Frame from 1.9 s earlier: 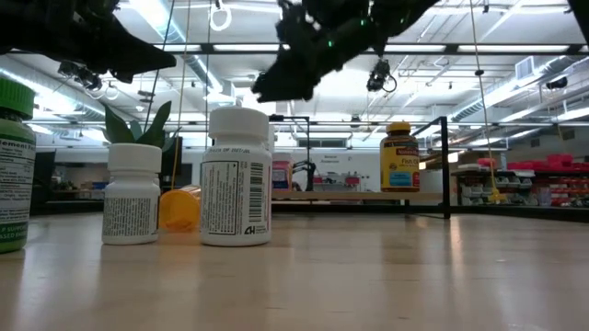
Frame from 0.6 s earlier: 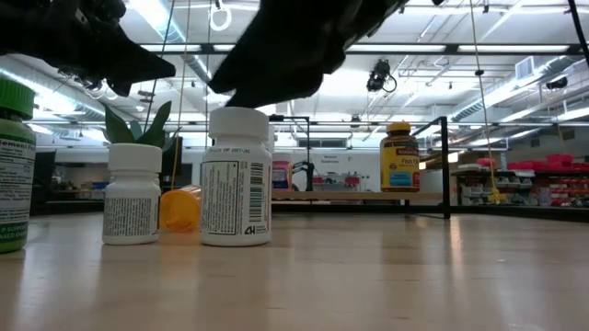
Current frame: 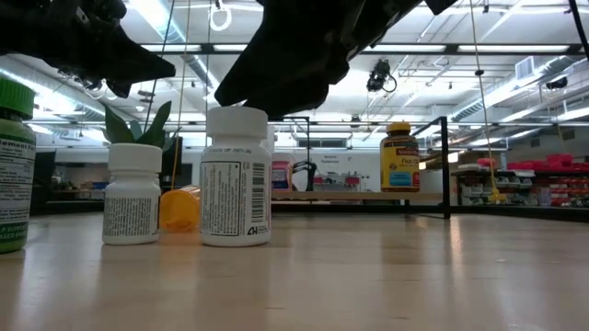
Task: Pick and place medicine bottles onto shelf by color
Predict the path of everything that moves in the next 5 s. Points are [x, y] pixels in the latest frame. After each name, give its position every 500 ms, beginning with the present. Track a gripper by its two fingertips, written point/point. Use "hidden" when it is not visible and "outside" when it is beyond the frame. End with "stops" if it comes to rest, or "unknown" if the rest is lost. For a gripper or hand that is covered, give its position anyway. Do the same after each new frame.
large white bottle with barcode: [236, 177] [235, 178] [235, 178] [235, 178] [235, 178] [235, 178] [235, 178] [236, 176] [245, 151] [269, 99] [288, 112]
robot's right gripper: [222, 105]/[238, 126] [213, 84]/[229, 108] [218, 87]/[234, 111] [215, 87]/[234, 110] [222, 113]/[240, 132] [226, 123]/[241, 139] [213, 139]/[230, 153] [216, 142]/[229, 153] [227, 109]/[237, 123] [256, 65]/[263, 80] [274, 95]/[283, 102]

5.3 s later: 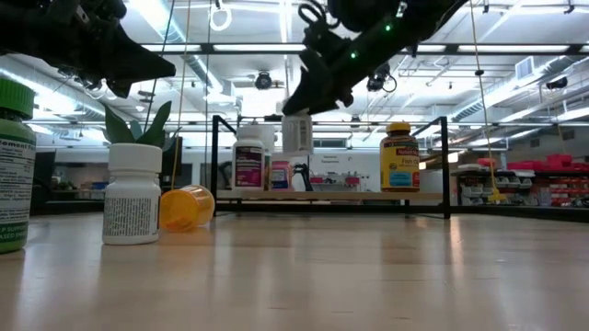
large white bottle with barcode: [297, 128] [310, 135] [314, 136] [311, 159] [313, 169] stops
robot's left gripper: [175, 70]/[174, 68] [176, 65]/[175, 64] [177, 63]/[176, 62] [177, 63]/[176, 62] [177, 63]/[176, 62] [177, 63]/[176, 62] [177, 63]/[176, 62] [177, 63]/[176, 63] [177, 63]/[176, 62] [178, 56]/[177, 53] [172, 57]/[172, 55]
robot's right gripper: [284, 113]/[295, 117] [300, 125]/[312, 128] [303, 117]/[314, 121] [298, 147]/[310, 149] [303, 159]/[316, 160] [303, 160]/[318, 162] [301, 146]/[318, 148] [294, 95]/[312, 99] [270, 62]/[285, 77] [296, 41]/[309, 50] [317, 53]/[325, 65]

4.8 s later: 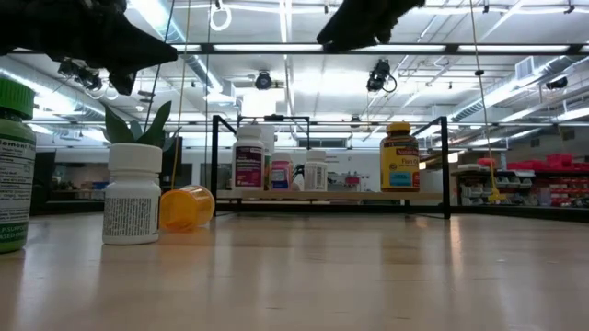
green supplement bottle: [4, 166] [4, 166] [4, 166] [4, 166] [4, 166] [4, 166] [5, 165] [21, 120] [37, 75] [159, 63] [272, 86]
robot's left gripper: [177, 54]/[177, 52] [135, 57]/[133, 55] outside outside outside outside [17, 137]/outside [8, 134]/outside [13, 89]/outside [191, 26]/outside [280, 80]/[278, 65]
robot's right gripper: [318, 44]/[328, 54] [325, 71]/[332, 83] [325, 58]/[331, 74] [331, 54]/[335, 72] [332, 53]/[335, 71] [333, 49]/[335, 68] [334, 47]/[336, 67] [340, 50]/[340, 69] [361, 55]/[360, 71] [385, 60]/[383, 73] [407, 63]/[405, 79]

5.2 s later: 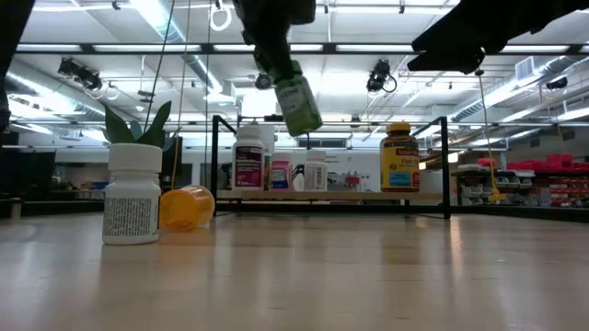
green supplement bottle: [296, 99] [315, 130] [320, 154] [316, 164] stops
robot's left gripper: [290, 89]/[290, 78] [316, 118]/[318, 114] [319, 142]/[320, 142] [315, 149]/[316, 151] [313, 149]/[313, 152] [313, 148]/[313, 152] [318, 133]/[317, 139] [320, 61]/[323, 60] [291, 75]/[287, 73] [173, 125]/[149, 119] [134, 188]/[108, 188]
robot's right gripper: [410, 51]/[407, 70] [417, 64]/[415, 82] [417, 61]/[415, 79] [417, 61]/[416, 80] [417, 61]/[416, 80] [417, 61]/[416, 80] [417, 61]/[416, 80] [409, 46]/[407, 66] [387, 47]/[383, 69] [380, 47]/[378, 68] [379, 47]/[377, 67]

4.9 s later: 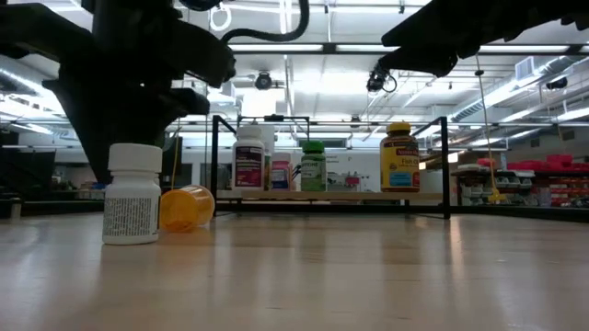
small white pill bottle: [133, 194] [178, 195] [218, 196] [257, 196] [296, 197] [304, 197] stops
robot's left gripper: [132, 183]/[106, 183] [177, 185]/[156, 183] [209, 178]/[193, 177] [169, 234]/[137, 230] [269, 221]/[259, 220] [284, 174]/[280, 175] [233, 146]/[231, 146] [194, 86]/[192, 85] [163, 70]/[162, 69] stops
robot's right gripper: [380, 46]/[378, 67] [379, 46]/[377, 67] [379, 46]/[377, 67] [379, 45]/[376, 66] [380, 46]/[376, 67] [387, 45]/[374, 69] [350, 66]/[327, 88] [322, 68]/[288, 91] [265, 17]/[237, 56] [267, 41]/[240, 67] [267, 37]/[240, 64]

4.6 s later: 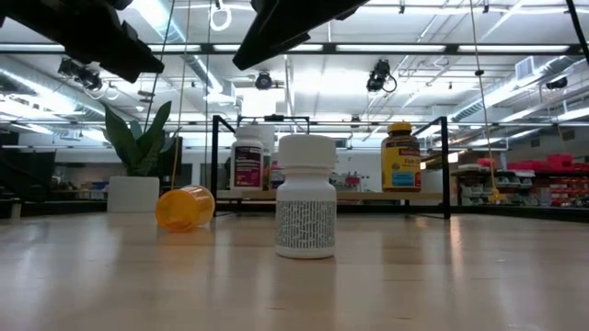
small white pill bottle: [306, 197] [306, 197] [306, 197] [306, 197] [306, 197] [306, 197] [305, 190] [304, 171] [305, 123] [323, 145] [342, 168]
robot's left gripper: [163, 67]/[162, 66] [163, 67]/[162, 66] [163, 68]/[162, 66] [152, 70]/[150, 67] stops
robot's right gripper: [268, 41]/[241, 66] [266, 35]/[239, 63] [266, 36]/[239, 64] [276, 61]/[248, 89] [300, 77]/[257, 109] [316, 152]/[274, 162] [303, 162]/[280, 168] [301, 147]/[286, 154] [299, 97]/[293, 103] [323, 131]/[328, 133] [336, 157]/[345, 156]

